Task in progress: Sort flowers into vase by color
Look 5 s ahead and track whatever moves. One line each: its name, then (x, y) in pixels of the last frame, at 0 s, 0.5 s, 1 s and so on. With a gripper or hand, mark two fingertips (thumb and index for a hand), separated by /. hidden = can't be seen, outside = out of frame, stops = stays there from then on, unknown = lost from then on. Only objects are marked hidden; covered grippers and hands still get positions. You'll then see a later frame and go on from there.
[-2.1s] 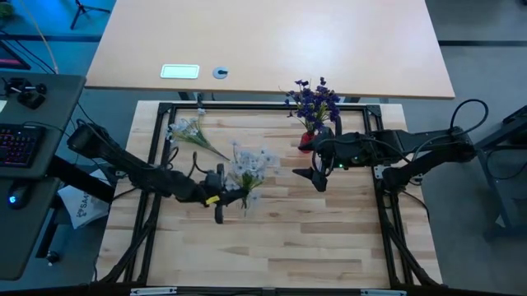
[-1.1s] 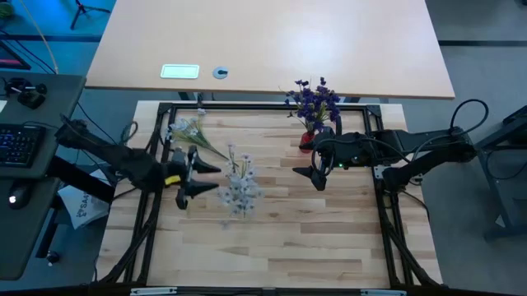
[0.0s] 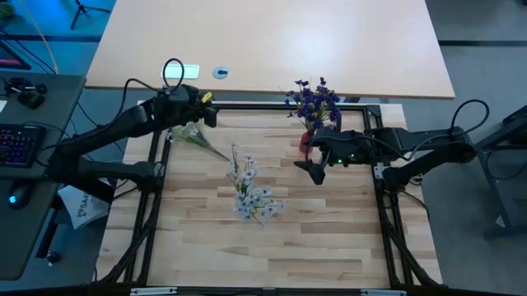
white flower bunch: (194, 135) (194, 135) (194, 135) (194, 135) (194, 135) (194, 135) (194, 135) (194, 135) (194, 134) (194, 128) (197, 91)
robot's left gripper: (211, 103)/(220, 107) (216, 114)/(224, 117) (206, 124)/(216, 126) (204, 133)/(213, 134) (202, 134)/(212, 134) (203, 147)/(211, 142) (203, 158)/(210, 150) (209, 150)/(215, 142) (211, 156)/(216, 149) (210, 148)/(210, 147) (208, 119)/(208, 119)
robot's right gripper: (294, 162)/(303, 144) (309, 166)/(320, 148) (316, 157)/(332, 143) (322, 161)/(339, 150) (327, 159)/(345, 149) (329, 149)/(348, 143) (332, 142)/(351, 134) (331, 140)/(349, 132) (327, 142)/(345, 134) (326, 145)/(343, 137) (317, 145)/(332, 136)

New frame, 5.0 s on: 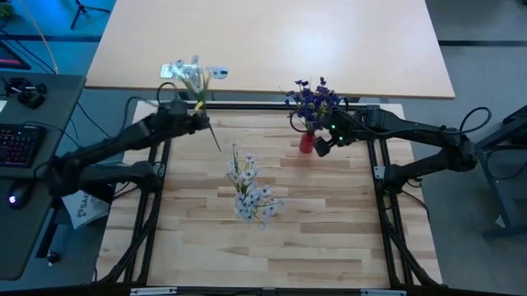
white flower bunch: (197, 91) (175, 104) (193, 146) (200, 168) (206, 175) (207, 179) (218, 192) stops
robot's left gripper: (208, 119)/(208, 119) (198, 139)/(198, 139) (210, 174)/(210, 174) (224, 193)/(224, 193) (231, 188)/(231, 188) (230, 191)/(230, 194) (229, 196)/(227, 209) (215, 198)/(212, 215) (198, 170)/(196, 185) (200, 162)/(200, 162) (209, 158)/(209, 158)
robot's right gripper: (317, 145)/(332, 136) (298, 139)/(311, 133) (301, 114)/(311, 111) (311, 128)/(321, 119) (313, 133)/(322, 122) (313, 133)/(322, 122) (313, 132)/(322, 120) (313, 132)/(322, 120) (321, 132)/(327, 118) (321, 135)/(327, 123) (328, 137)/(330, 133)

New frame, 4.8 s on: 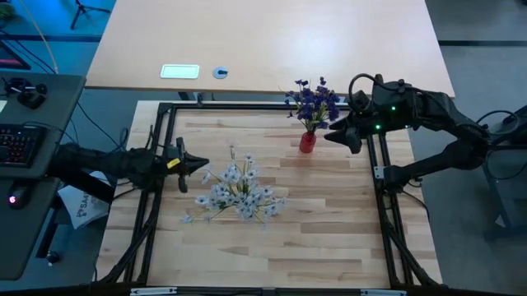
robot's right gripper: (324, 137)/(329, 128) (339, 139)/(339, 138) (348, 160)/(348, 160) (340, 172)/(340, 172) (337, 175)/(337, 175) (335, 171)/(335, 171) stops

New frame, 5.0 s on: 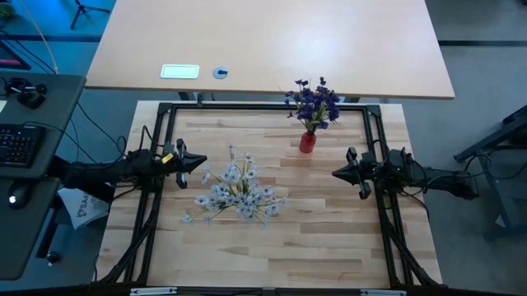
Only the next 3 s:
human hand: outside outside outside outside (3, 207)/(16, 201) (2, 193)/(13, 179) (2, 193)/(15, 180)

